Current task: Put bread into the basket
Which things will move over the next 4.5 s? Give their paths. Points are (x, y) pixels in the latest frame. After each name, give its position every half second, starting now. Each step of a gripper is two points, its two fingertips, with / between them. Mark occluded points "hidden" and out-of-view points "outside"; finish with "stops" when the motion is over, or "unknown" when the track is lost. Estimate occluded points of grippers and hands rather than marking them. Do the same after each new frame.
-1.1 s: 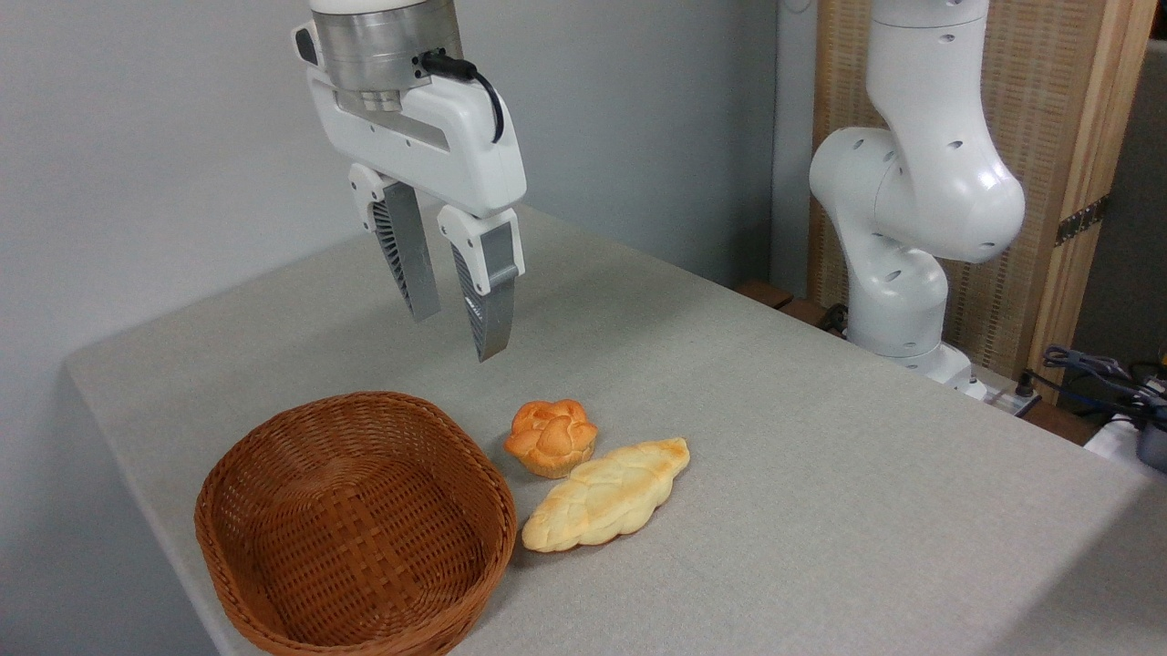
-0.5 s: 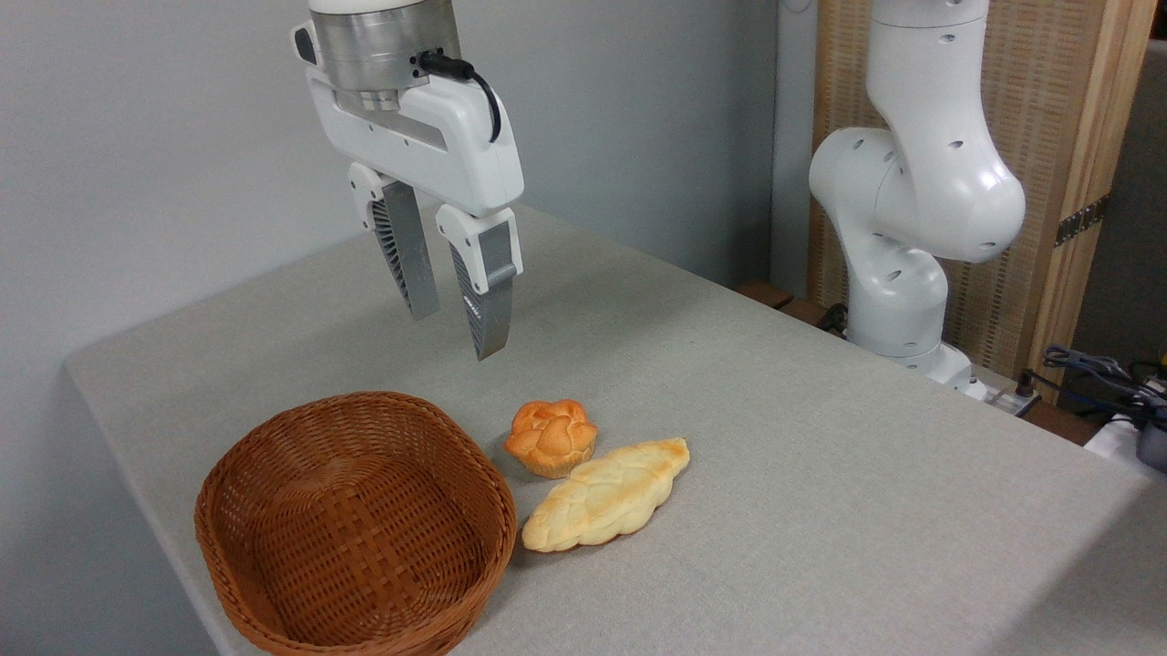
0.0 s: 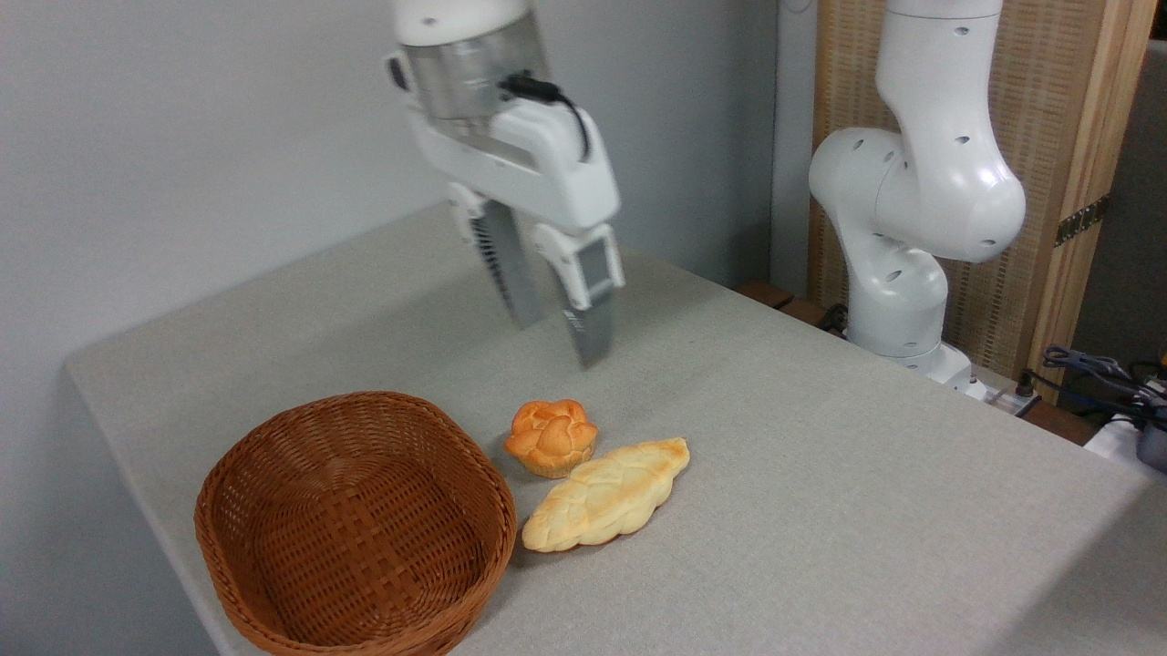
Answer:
pale braided bread loaf: (607, 496) (607, 496) (606, 496) (602, 499) (596, 483) (569, 437) (455, 406) (342, 452) (350, 498) (357, 545)
robot gripper: (525, 326)/(591, 366) (588, 394)/(646, 442) (615, 437)/(665, 486) (613, 471)/(654, 510) (602, 463)/(636, 496) (572, 411)/(606, 443) (470, 378)/(502, 408) (356, 410)/(396, 443) (342, 402)/(398, 445) (328, 394)/(399, 446)

